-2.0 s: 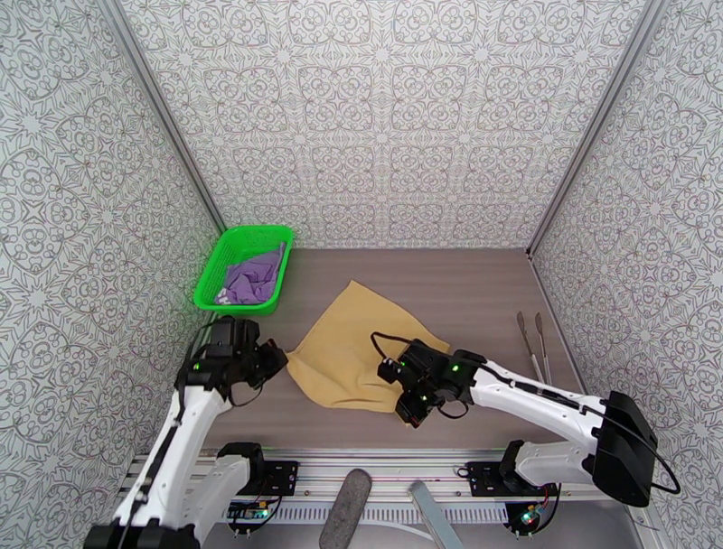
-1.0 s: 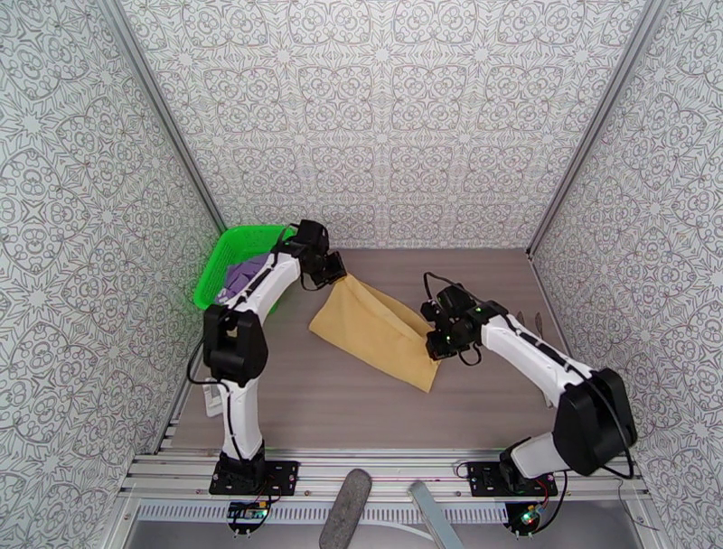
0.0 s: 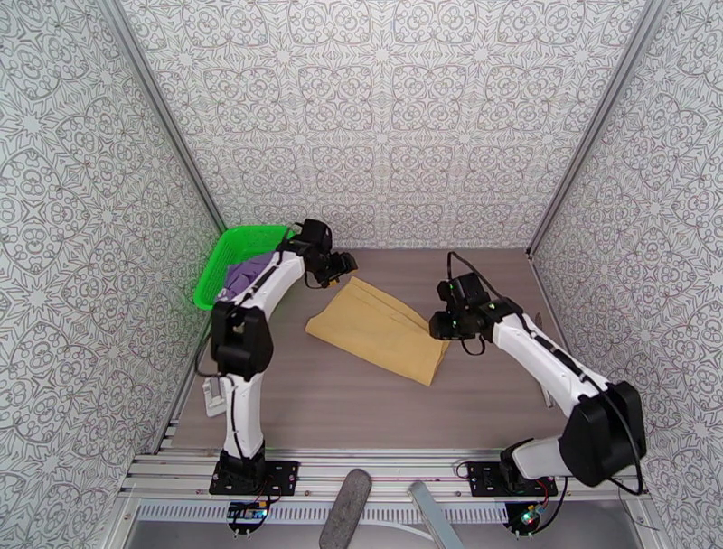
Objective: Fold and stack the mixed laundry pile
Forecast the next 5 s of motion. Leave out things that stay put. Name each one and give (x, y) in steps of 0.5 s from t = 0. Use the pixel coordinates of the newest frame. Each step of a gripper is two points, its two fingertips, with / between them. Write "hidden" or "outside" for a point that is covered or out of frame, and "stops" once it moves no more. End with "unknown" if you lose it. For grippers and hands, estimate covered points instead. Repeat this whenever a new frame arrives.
mustard yellow cloth: (378, 330) (378, 330) (382, 326) (384, 323) (384, 323) (384, 323) (391, 322) (399, 321) (405, 320) (408, 319) (411, 319)
left gripper: (356, 268)/(337, 282) (359, 294)/(341, 306) (371, 294)/(349, 306) (376, 298)/(355, 307) (371, 286)/(350, 296) (357, 269)/(345, 281) (370, 286)/(357, 299) (382, 303)/(369, 318) (395, 316)/(381, 332) (409, 314)/(396, 330) (423, 313)/(411, 329)
right gripper: (433, 330)/(442, 340) (425, 343)/(437, 352) (427, 331)/(441, 338) (434, 316)/(448, 323) (435, 323)/(445, 333) (430, 334)/(446, 347) (439, 325)/(451, 334) (448, 316)/(455, 321) (455, 308)/(459, 310) (455, 303)/(459, 306) (455, 299)/(459, 302)

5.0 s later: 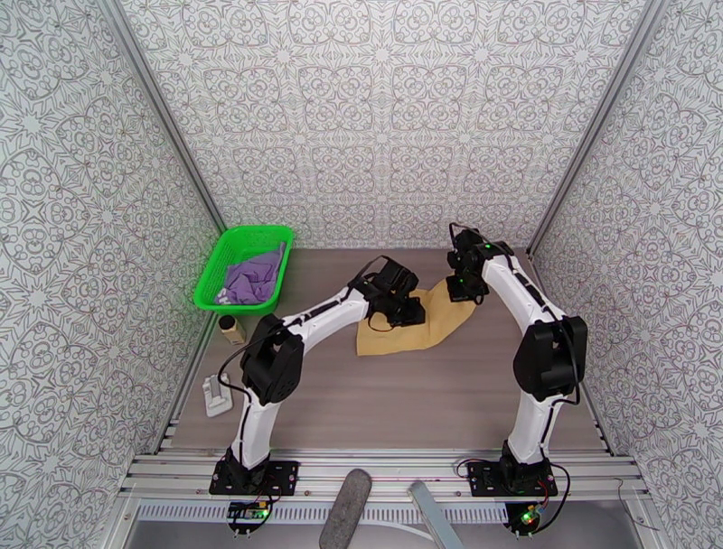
mustard yellow cloth: (411, 319) (407, 319) (403, 319) (396, 318) (387, 317) (380, 317) (379, 318) (378, 320) (372, 325) stops
left gripper: (423, 313)/(411, 329) (419, 316)/(404, 330) (415, 320)/(398, 331) (376, 320)/(362, 333) (352, 320)/(341, 334) (351, 321)/(341, 334) (351, 321)/(341, 334) (346, 316)/(337, 330) (339, 319)/(332, 334) (352, 339)/(344, 354) (363, 349)/(353, 363)
right gripper: (455, 299)/(459, 302) (450, 300)/(454, 302) (445, 300)/(448, 303) (430, 298)/(434, 300) (411, 296)/(415, 298) (385, 301)/(388, 303) (363, 306)/(371, 309) (363, 306)/(374, 312) (361, 329)/(372, 335) (367, 310)/(377, 317) (377, 293)/(388, 299)

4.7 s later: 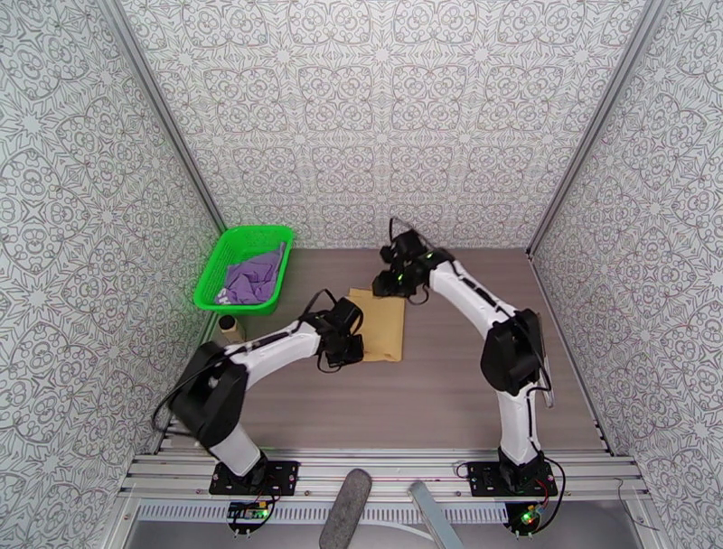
mustard yellow cloth: (372, 326) (373, 326) (383, 321) (397, 322) (397, 323) (397, 323) (412, 304) (426, 284) (427, 282) (425, 278) (420, 272)
left gripper: (361, 350)/(352, 365) (364, 348)/(354, 362) (364, 328)/(351, 341) (363, 298)/(351, 311) (340, 279)/(334, 295) (324, 309)/(318, 327) (322, 316)/(317, 333) (325, 316)/(320, 333) (330, 316)/(325, 333) (332, 316)/(327, 334) (326, 311)/(320, 329)
right gripper: (374, 290)/(384, 297) (379, 294)/(391, 300) (394, 307)/(406, 314) (410, 323)/(420, 333) (392, 325)/(402, 336) (369, 350)/(394, 358) (380, 330)/(406, 338) (399, 306)/(424, 313) (418, 307)/(444, 311) (427, 304)/(454, 306) (423, 298)/(450, 302)

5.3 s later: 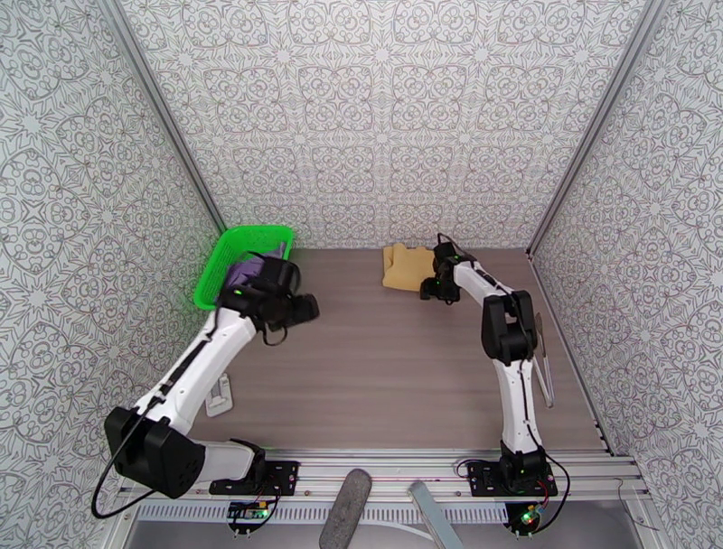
purple printed T-shirt: (252, 280) (252, 280) (252, 280) (252, 280) (245, 246) (304, 301) (372, 373) (395, 396) (393, 392) (396, 386) (400, 381)
left gripper: (317, 302)/(313, 319) (259, 281)/(242, 298) (254, 284)/(244, 294) (250, 287)/(246, 290) (234, 228)/(230, 232) (298, 246)/(297, 252) (359, 315)/(357, 320) (374, 339)/(373, 344) (372, 326)/(371, 331) (367, 322)/(367, 332) (363, 318)/(364, 333)
right gripper: (421, 297)/(448, 302) (437, 302)/(443, 314) (438, 316)/(442, 329) (438, 330)/(442, 343) (444, 326)/(444, 341) (447, 328)/(447, 342) (446, 341)/(445, 355) (421, 350)/(422, 366) (383, 355)/(384, 371) (401, 331)/(402, 343) (420, 308)/(420, 315)

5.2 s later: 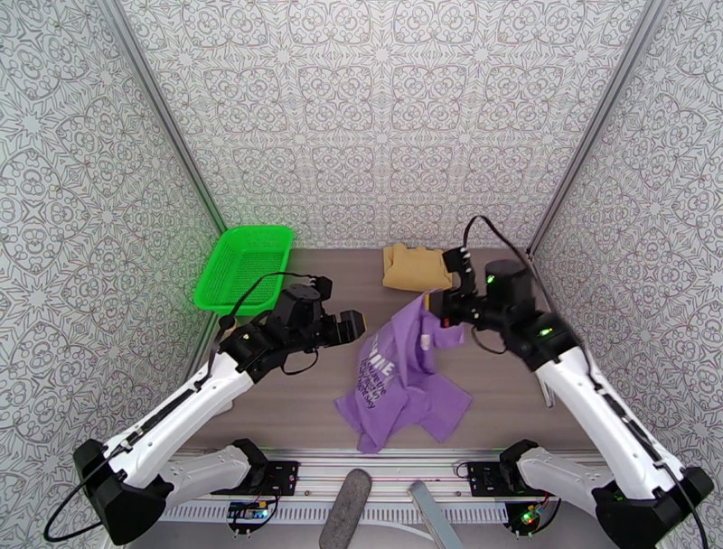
purple printed T-shirt: (401, 378) (408, 384) (421, 388) (411, 356) (385, 299) (376, 315) (376, 341) (375, 341) (375, 341) (376, 332) (377, 318)
left gripper: (361, 316)/(363, 333) (383, 339)/(374, 355) (400, 362)/(393, 370) (377, 340)/(375, 344) (335, 292)/(335, 297) (335, 303)/(333, 317) (362, 323)/(342, 336) (367, 326)/(340, 334) (364, 325)/(337, 333) (346, 307)/(324, 314) (316, 281)/(305, 287)
right gripper: (427, 298)/(427, 304) (447, 311)/(449, 316) (465, 318)/(467, 324) (467, 298)/(469, 304) (459, 262)/(460, 267) (449, 312)/(450, 319) (443, 357)/(444, 364) (442, 359)/(443, 366) (443, 359)/(444, 366) (456, 344)/(457, 350) (477, 318)/(477, 325)

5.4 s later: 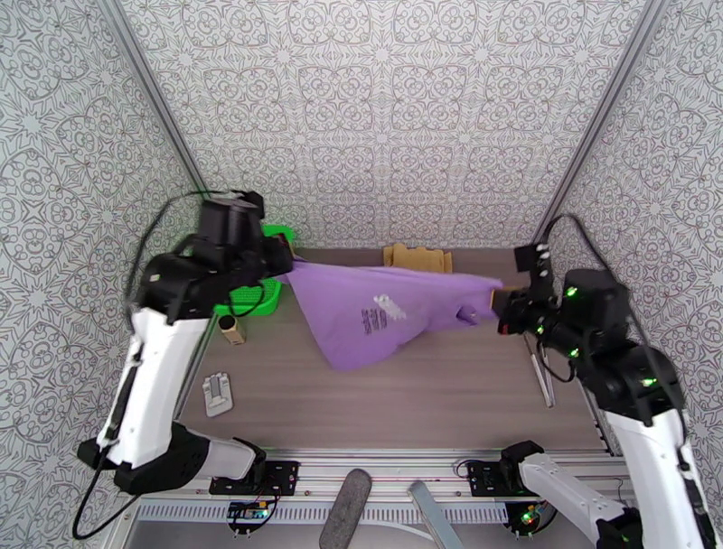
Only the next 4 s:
purple printed T-shirt: (378, 306) (391, 274) (378, 235) (371, 300) (375, 326) (377, 347) (379, 347) (390, 345) (400, 344)
left gripper: (293, 260)/(290, 264) (301, 219)/(298, 223) (300, 218)/(298, 223) (308, 331)/(306, 338) (313, 343)/(304, 354) (321, 354)/(308, 368) (342, 359)/(329, 371) (350, 354)/(339, 365) (358, 349)/(348, 359)
right gripper: (494, 297)/(494, 304) (479, 205)/(480, 212) (476, 201)/(476, 207) (455, 307)/(457, 314) (439, 323)/(443, 335) (429, 330)/(436, 345) (441, 309)/(449, 319) (450, 307)/(457, 315) (459, 306)/(466, 312)

